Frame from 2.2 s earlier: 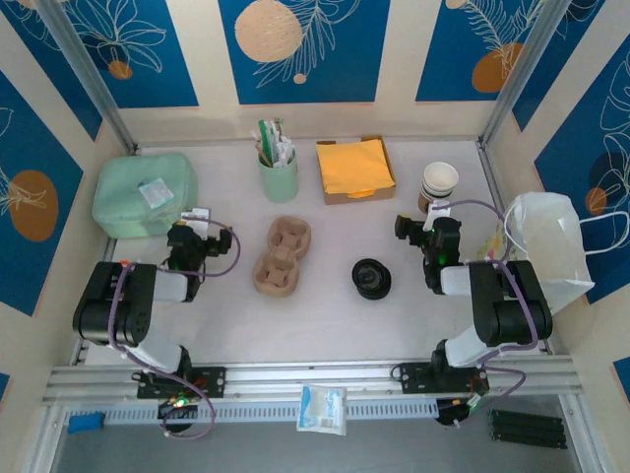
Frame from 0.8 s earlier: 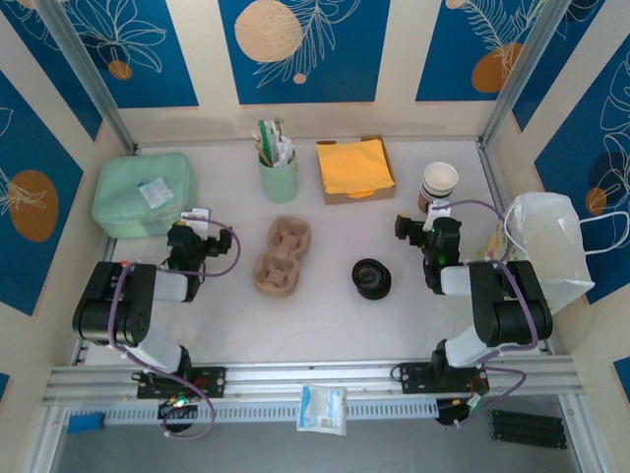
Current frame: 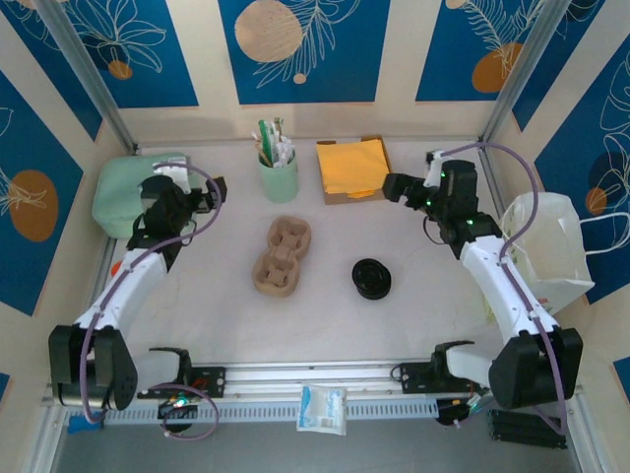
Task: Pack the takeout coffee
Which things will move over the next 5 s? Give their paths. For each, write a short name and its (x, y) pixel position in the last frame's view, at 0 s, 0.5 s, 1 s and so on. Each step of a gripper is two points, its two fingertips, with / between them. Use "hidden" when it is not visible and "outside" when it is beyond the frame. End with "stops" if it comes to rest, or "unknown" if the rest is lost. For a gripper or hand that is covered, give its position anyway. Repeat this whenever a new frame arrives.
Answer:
brown pulp cup carrier: (282, 256) (282, 256) (271, 250) (254, 240) (237, 231) stops
robot's left gripper: (182, 182)/(217, 179) (207, 201)/(241, 200) (205, 210)/(239, 209) (204, 211)/(238, 209) (204, 214)/(238, 212) (229, 204)/(261, 205) (272, 212)/(303, 218) (298, 215)/(328, 224) (305, 211)/(336, 220) (309, 213)/(339, 222) (311, 213)/(341, 221)
robot's right gripper: (390, 180)/(423, 186) (310, 237)/(340, 237) (281, 267)/(312, 274) (239, 238)/(268, 246) (237, 235)/(265, 241) (353, 143)/(376, 152) (394, 164)/(410, 165) (421, 171)/(437, 174) (426, 172)/(437, 174) (424, 174)/(435, 176) (421, 177)/(432, 179)

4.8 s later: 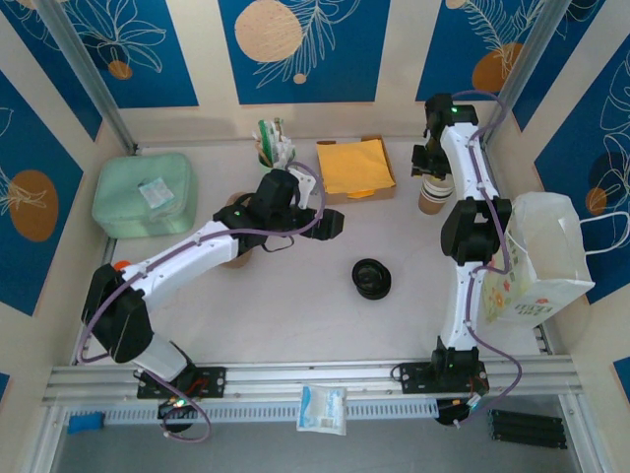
stack of paper cups: (436, 190) (436, 193) (420, 200) (395, 210) (393, 201) (389, 212) stops
black paper cup: (439, 182) (438, 184) (422, 192) (398, 202) (397, 193) (392, 202) (392, 201) (392, 202) (393, 200) (392, 174) (356, 212)
robot's left gripper: (311, 212)/(341, 221) (312, 210)/(343, 219) (314, 211)/(344, 220) (314, 212)/(345, 221) (314, 212)/(344, 221) (314, 212)/(344, 221) (314, 212)/(344, 221) (314, 212)/(344, 221) (313, 213)/(344, 222) (311, 212)/(342, 221) (260, 207)/(294, 208)
robot's right gripper: (421, 177)/(432, 179) (427, 178)/(428, 178) (410, 186)/(410, 186) (386, 197)/(386, 197) (386, 189)/(386, 189) (381, 195)/(387, 194) (379, 198)/(384, 197) (381, 196)/(382, 196) (384, 192)/(384, 192) (382, 170)/(382, 170) (347, 189)/(347, 189)

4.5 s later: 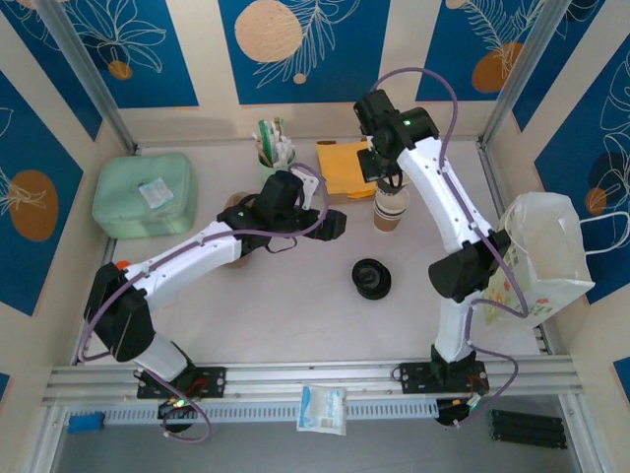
black paper cup: (392, 174) (356, 212) (320, 250) (321, 259) stops
robot's left gripper: (311, 212)/(342, 221) (262, 207)/(296, 209) (224, 219)/(258, 214) (225, 222)/(258, 217) (225, 223)/(258, 217) (224, 224)/(257, 218) (229, 223)/(262, 218) (254, 221)/(286, 220) (262, 223)/(294, 224) stops
robot's right gripper: (382, 171)/(383, 170) (348, 188)/(348, 188) (311, 248)/(311, 248) (310, 259)/(310, 259) (309, 259)/(309, 259) (306, 262)/(313, 258) (324, 252)/(335, 246) (358, 281)/(372, 277) (352, 284)/(369, 279) (354, 285)/(368, 280) (359, 282)/(365, 280)

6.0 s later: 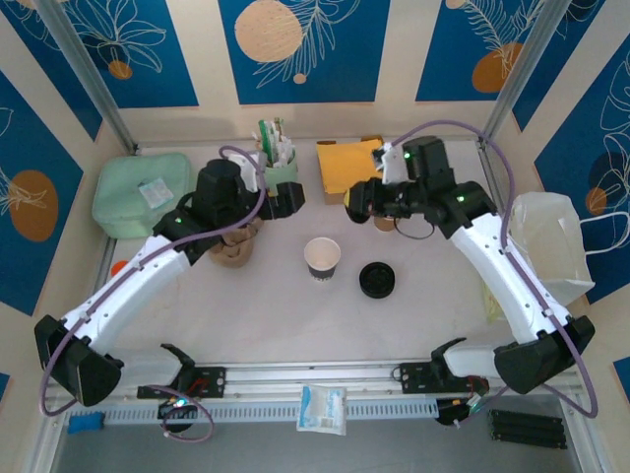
black plastic lid: (357, 203) (326, 166) (314, 164) (307, 167) (305, 169) (305, 169) (305, 169) (306, 170) (306, 171) (305, 188) (311, 225)
robot's left gripper: (271, 194)/(301, 191) (279, 166)/(295, 154) (283, 159)/(290, 147) (291, 169)/(295, 153) (296, 167)/(297, 150) (302, 171)/(303, 153) (305, 169)/(305, 152) (305, 166)/(305, 153) (305, 168)/(305, 155) (298, 183)/(308, 174) (301, 213)/(321, 216)
robot's right gripper: (346, 201)/(349, 202) (325, 162)/(325, 163) (314, 159)/(314, 160) (308, 163)/(308, 163) (305, 165)/(305, 165) (305, 165)/(304, 165) (304, 165)/(304, 166) (304, 166)/(304, 167) (307, 164)/(306, 167) (334, 179)/(340, 181) (339, 248)/(355, 247)

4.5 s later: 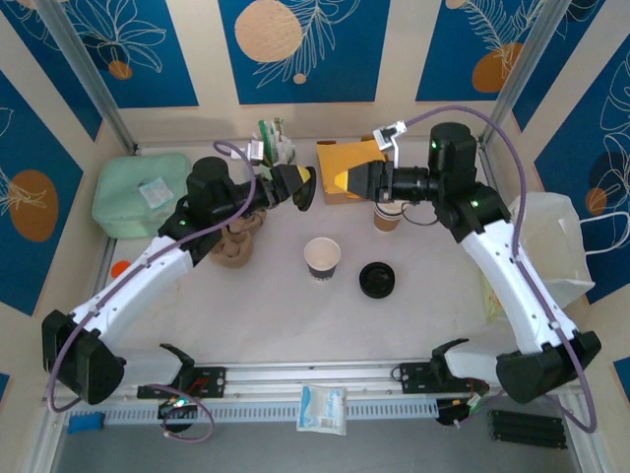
black plastic lid: (305, 188) (311, 225) (323, 243) (323, 250) stops
robot's left gripper: (298, 183)/(308, 175) (301, 213)/(322, 216) (315, 230)/(337, 240) (316, 237)/(337, 250) (316, 240)/(337, 253) (317, 240)/(338, 253) (316, 239)/(340, 254) (314, 238)/(342, 255) (316, 237)/(345, 254) (318, 225)/(350, 243) (276, 202)/(311, 209)
robot's right gripper: (335, 180)/(341, 182) (339, 248)/(356, 247) (350, 263)/(367, 263) (352, 266)/(367, 266) (350, 265)/(365, 265) (351, 264)/(365, 264) (352, 264)/(366, 263) (351, 264)/(365, 264) (351, 263)/(366, 263) (354, 263)/(368, 262) (346, 247)/(361, 248)

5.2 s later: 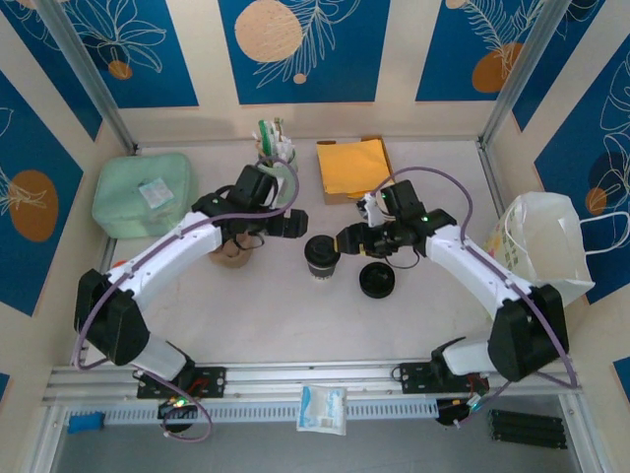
black paper cup: (322, 258) (322, 258) (323, 258) (323, 258) (324, 258) (325, 257) (326, 254) (330, 249) stops
black plastic lid: (323, 251) (323, 251) (324, 251) (324, 250) (325, 250) (325, 250) (325, 248) (329, 243) (338, 238) stops
robot's left gripper: (268, 221)/(302, 225) (270, 244)/(301, 247) (273, 244)/(304, 246) (277, 245)/(307, 247) (278, 246)/(308, 247) (280, 248)/(308, 249) (276, 248)/(306, 249) (275, 247)/(305, 247) (284, 229)/(314, 230) (299, 232)/(329, 235) (300, 233)/(329, 236)
robot's right gripper: (337, 248)/(353, 250) (328, 246)/(345, 248) (326, 248)/(344, 250) (327, 249)/(344, 251) (326, 250)/(343, 251) (326, 250)/(343, 252) (324, 244)/(342, 247) (337, 225)/(354, 230) (359, 231)/(373, 238) (358, 235)/(370, 241) (352, 241)/(364, 247)

